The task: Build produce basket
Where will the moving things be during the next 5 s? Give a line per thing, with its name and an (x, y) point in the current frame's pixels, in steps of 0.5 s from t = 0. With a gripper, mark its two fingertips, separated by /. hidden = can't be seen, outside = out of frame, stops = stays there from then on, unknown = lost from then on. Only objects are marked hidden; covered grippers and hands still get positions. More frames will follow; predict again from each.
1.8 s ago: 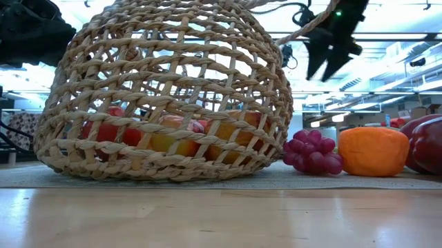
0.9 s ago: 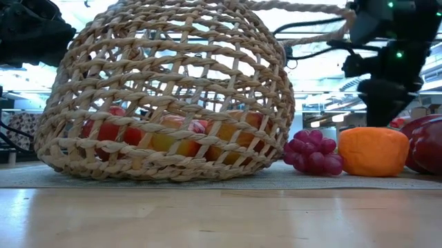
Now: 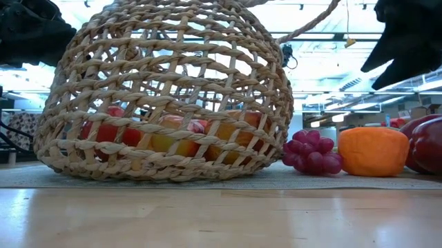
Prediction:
orange fruit: (373, 152) (373, 152) (373, 152) (371, 152) (362, 141) (355, 125) hidden hidden hidden hidden hidden
purple grape bunch: (313, 152) (313, 152) (313, 152) (313, 152) (310, 153) (312, 153) (325, 154) (339, 154) stops
right gripper: (361, 71)/(372, 89) (358, 80)/(359, 102) (354, 71)/(358, 75) (363, 130)/(357, 138) (357, 149)/(351, 159) (351, 134)/(346, 143) outside outside outside outside outside

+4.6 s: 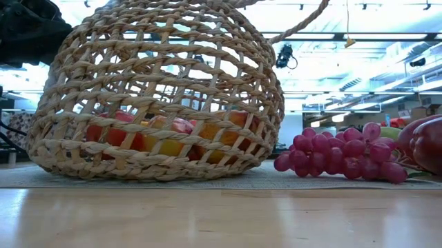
orange fruit: hidden hidden hidden hidden hidden (184, 104) (186, 112) (184, 120) (178, 125) stops
right gripper: outside outside outside outside outside (181, 81)/(200, 86) outside outside (305, 40)/(330, 47) (318, 99)/(341, 98) (325, 138)/(349, 138)

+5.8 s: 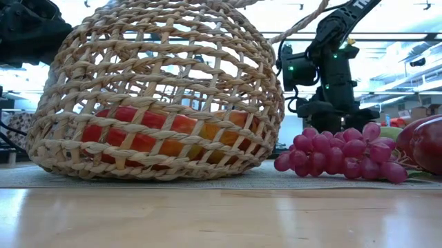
right gripper: (330, 157)/(347, 156) (329, 156)/(341, 156) (310, 135)/(320, 134) (285, 106)/(293, 103) outside outside outside outside outside outside outside

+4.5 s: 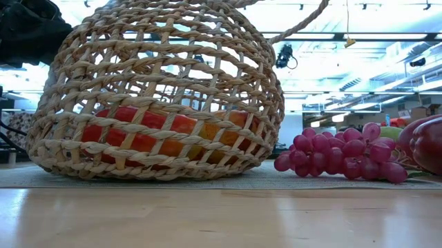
small green fruit: hidden hidden hidden (170, 34) (160, 73) (155, 83) hidden hidden hidden hidden hidden
right gripper: outside outside outside (166, 33)/(174, 36) (154, 66)/(164, 71) (144, 72)/(162, 76) (169, 31)/(192, 38) outside (319, 3)/(331, 14) (371, 32)/(383, 43) (428, 83)/(441, 86)

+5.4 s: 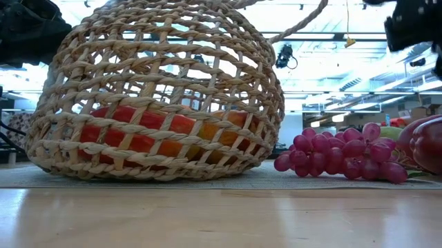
dark red apple: (434, 145) (432, 147) (397, 76) (363, 10) hidden hidden hidden hidden hidden hidden hidden

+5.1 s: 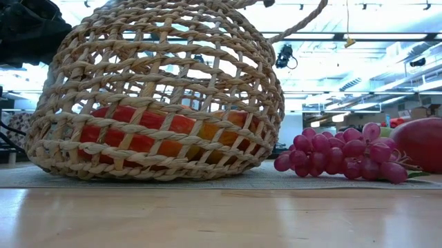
dark red apple: hidden hidden (175, 30) (173, 101) (220, 104) hidden hidden hidden hidden hidden hidden
green pear: (381, 147) (381, 147) (381, 147) (381, 147) (381, 147) (381, 147) (381, 147) (381, 147) (381, 147) (380, 146) (348, 123)
right gripper: outside outside (166, 28)/(192, 33) (163, 95)/(193, 102) (178, 55)/(209, 62) (260, 21)/(278, 29) (302, 56)/(322, 58) (340, 100)/(361, 99) (361, 136)/(384, 134) (368, 147)/(386, 146) (339, 121)/(357, 119)

